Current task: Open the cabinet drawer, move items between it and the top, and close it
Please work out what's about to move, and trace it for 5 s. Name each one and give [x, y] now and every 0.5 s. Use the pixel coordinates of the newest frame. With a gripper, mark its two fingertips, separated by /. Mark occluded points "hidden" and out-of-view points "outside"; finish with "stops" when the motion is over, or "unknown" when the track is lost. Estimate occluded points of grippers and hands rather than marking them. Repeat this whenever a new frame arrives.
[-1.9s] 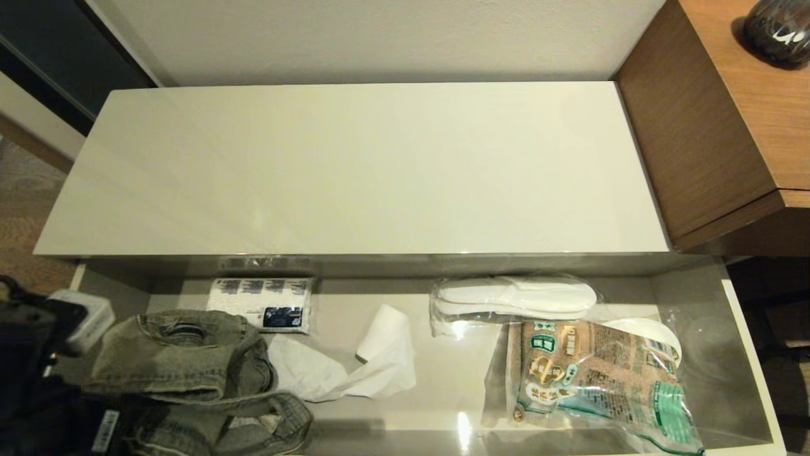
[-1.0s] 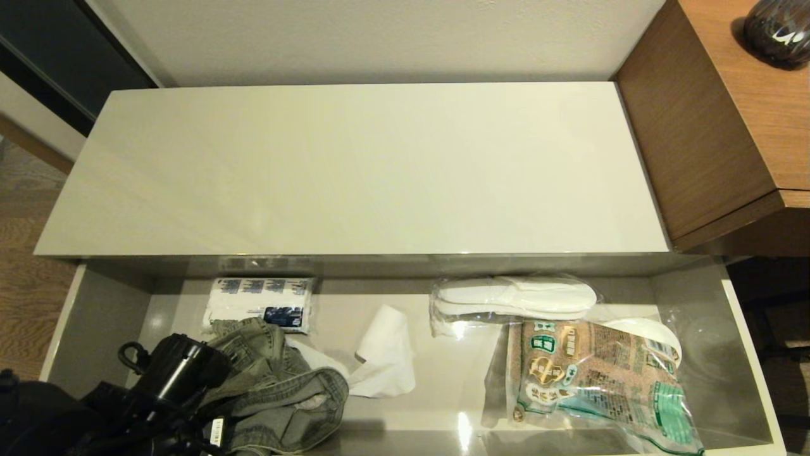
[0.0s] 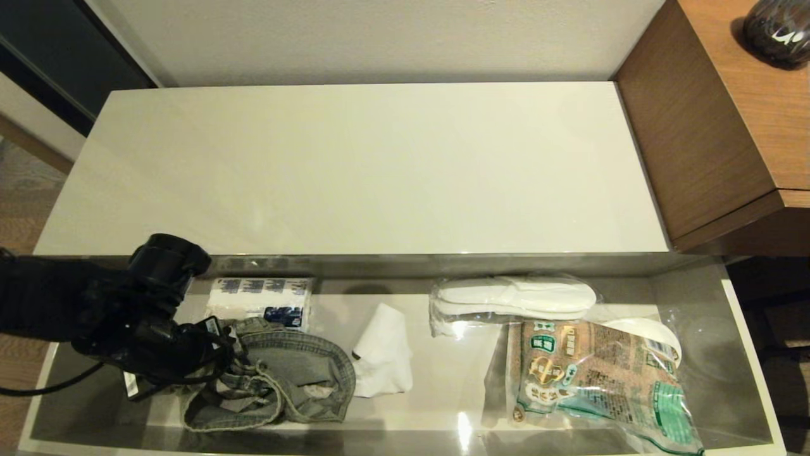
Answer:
robot gripper: [235, 352]/[180, 391] [189, 367]/[171, 385] outside outside outside outside outside outside outside outside outside

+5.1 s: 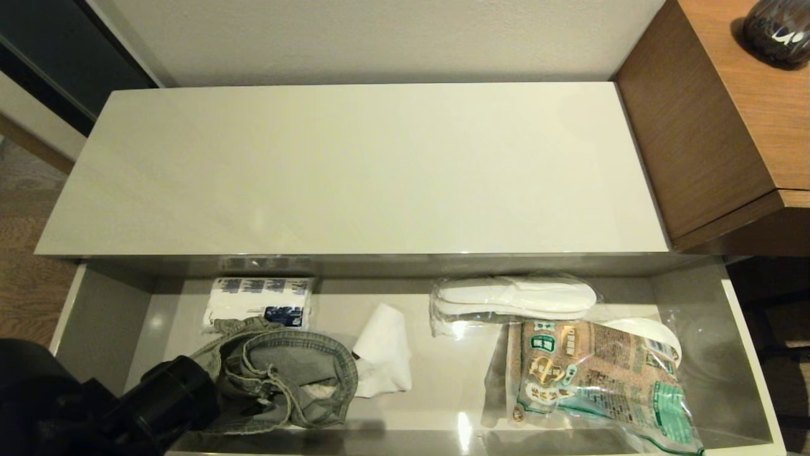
gray denim shorts: [263, 377] [263, 377] [270, 342] [277, 298] [282, 265] [282, 260] [282, 260] [282, 258] hidden hidden hidden
white cabinet drawer: [402, 362] [402, 362] [402, 346] [402, 317] [402, 292] [402, 288] [402, 288] [402, 287] [402, 281] stops
robot gripper: outside outside [220, 409]/[210, 419] [213, 342]/[204, 351] [184, 243]/[175, 251] [154, 271]/[145, 279] [178, 337]/[170, 346] [208, 315]/[199, 323] [206, 280]/[196, 288] [159, 274]/[150, 283] outside

